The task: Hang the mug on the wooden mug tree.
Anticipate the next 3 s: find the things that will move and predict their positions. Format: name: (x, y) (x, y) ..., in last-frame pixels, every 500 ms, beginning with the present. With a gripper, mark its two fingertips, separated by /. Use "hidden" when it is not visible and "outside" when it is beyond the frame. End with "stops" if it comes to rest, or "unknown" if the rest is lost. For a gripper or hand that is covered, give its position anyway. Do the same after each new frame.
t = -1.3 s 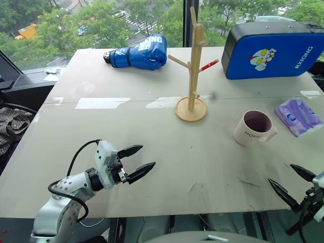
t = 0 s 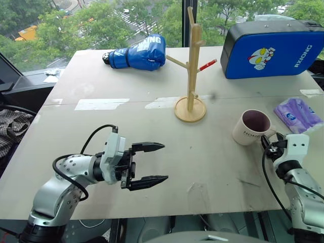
pale pink mug: (254, 128) (249, 109) (236, 86) (222, 76) (210, 74) (205, 80) (209, 86)
left gripper: (165, 146)/(169, 177) (149, 132)/(158, 157) (145, 127)/(158, 148) (153, 115)/(171, 135) (146, 113)/(165, 132) (134, 124)/(150, 143) (133, 126)/(149, 146)
right gripper: (263, 135)/(277, 133) (260, 108)/(264, 103) (246, 79)/(247, 73) (231, 66)/(231, 60) (218, 64)/(219, 58) (216, 65)/(220, 55) (239, 62)/(248, 46)

